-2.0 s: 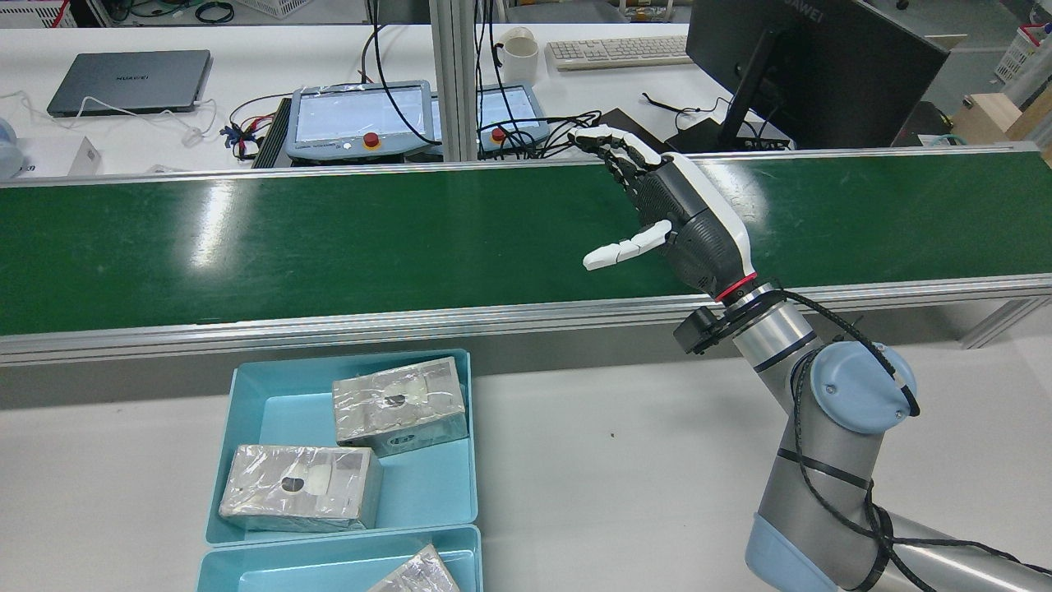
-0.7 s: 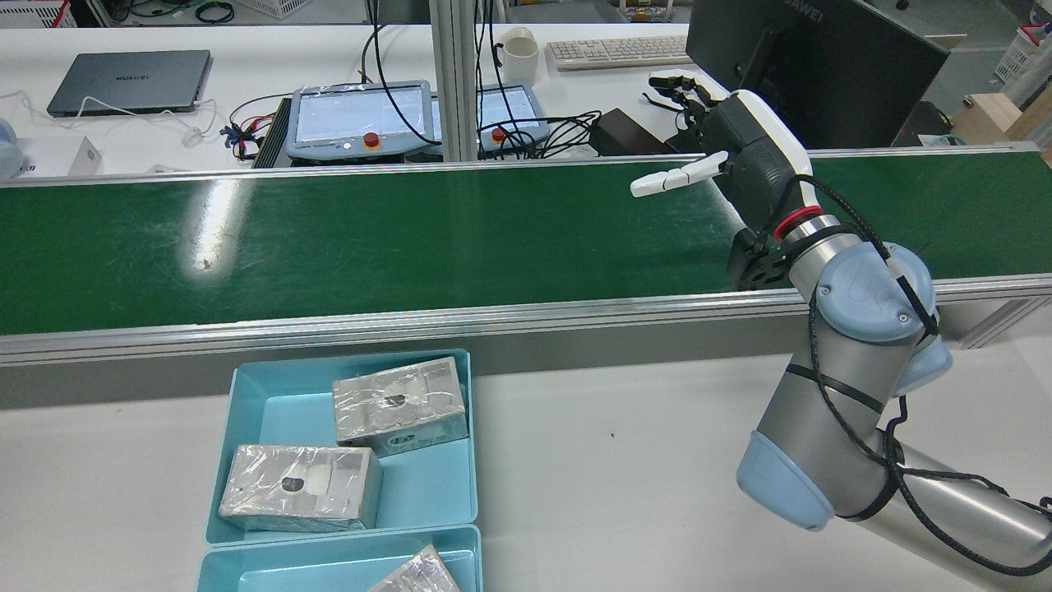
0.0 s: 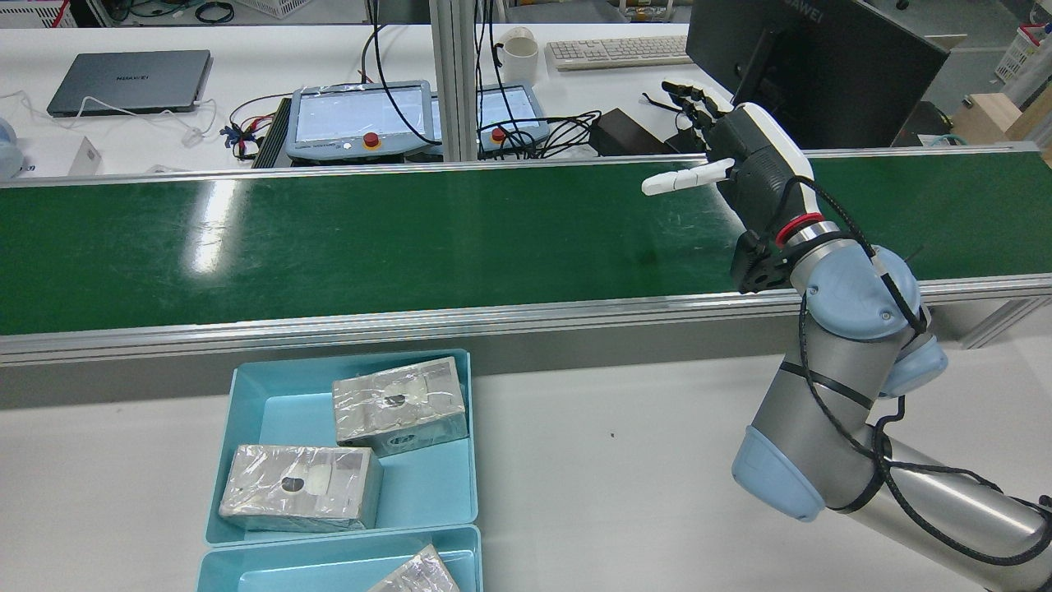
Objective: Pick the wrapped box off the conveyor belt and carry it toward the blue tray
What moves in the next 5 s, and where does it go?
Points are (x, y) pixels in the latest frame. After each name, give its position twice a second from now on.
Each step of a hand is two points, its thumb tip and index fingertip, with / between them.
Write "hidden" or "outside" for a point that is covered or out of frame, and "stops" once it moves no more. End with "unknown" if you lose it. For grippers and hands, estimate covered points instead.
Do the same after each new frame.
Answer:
plastic-wrapped white box: hidden hidden hidden (5, 220) (12, 212) (28, 202) (44, 197) (102, 194) (136, 192) (172, 190) (219, 189)
five-fingered robot hand: (644, 187)/(662, 85) (649, 186)/(669, 90) (651, 186)/(670, 93) (652, 186)/(670, 96) (653, 186)/(671, 97) (653, 186)/(671, 97) (653, 187)/(670, 96) (653, 179)/(669, 93) (660, 158)/(667, 93) (676, 156)/(661, 98) (659, 179)/(671, 87)

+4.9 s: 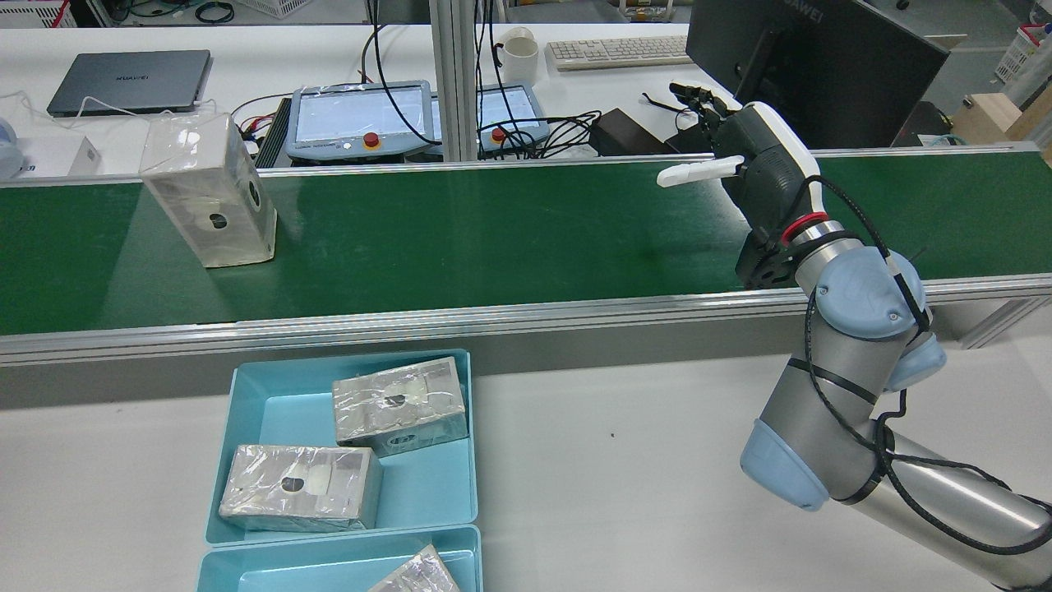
plastic-wrapped white box: (209, 189) (249, 187) (290, 186) (331, 184) (369, 183) (408, 181) (461, 180) (492, 178) (540, 176) (580, 174) (607, 172)
five-fingered robot hand: (659, 179)/(671, 87) (658, 179)/(671, 88) (657, 179)/(671, 90) (656, 179)/(671, 91) (655, 180)/(670, 92) (654, 181)/(669, 93) (656, 189)/(669, 96) (656, 189)/(669, 98) (653, 192)/(665, 104) stops

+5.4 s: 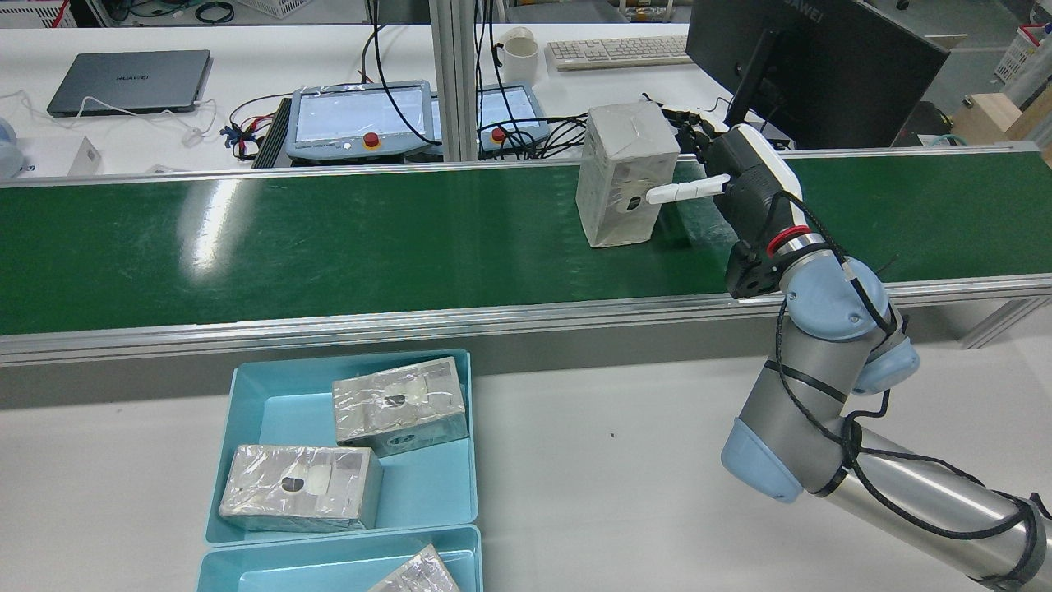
plastic-wrapped white box: (626, 171) (641, 162) (655, 153) (641, 161) (569, 197) (499, 243) (445, 288) (391, 333) (356, 385) (333, 443) (309, 500)
five-fingered robot hand: (648, 196)/(661, 112) (646, 178)/(658, 99) (643, 160)/(655, 87) (624, 166)/(636, 89) (551, 217)/(559, 115) (476, 279)/(481, 159) (418, 337)/(419, 209) (360, 395)/(357, 258) (344, 404)/(340, 260) (353, 385)/(347, 234) (362, 366)/(354, 208)

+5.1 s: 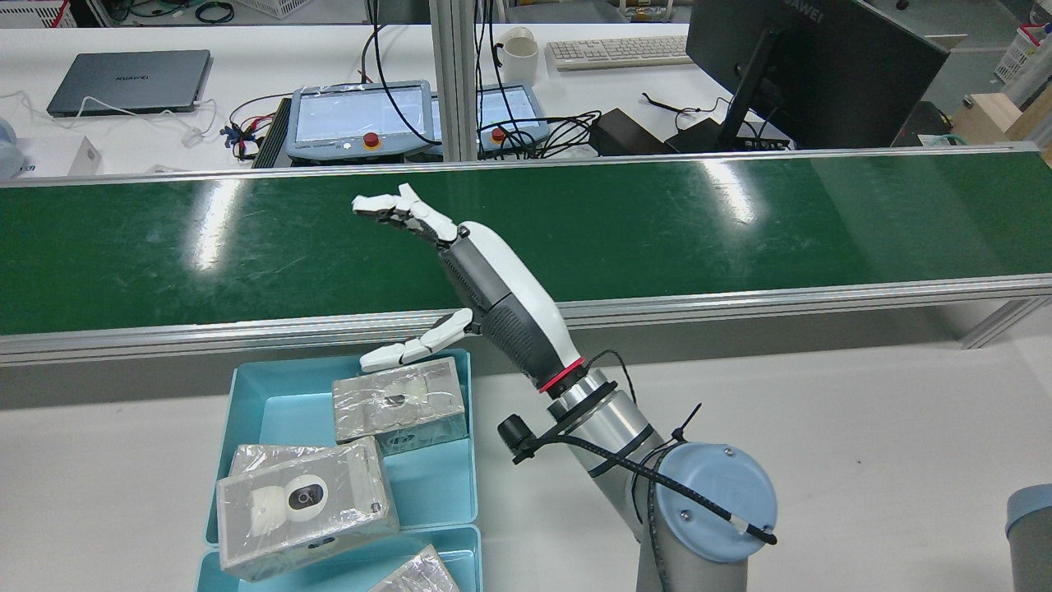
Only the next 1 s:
five-fingered robot hand: (363, 363)/(355, 204) (538, 303)/(541, 142) (653, 259)/(664, 117)

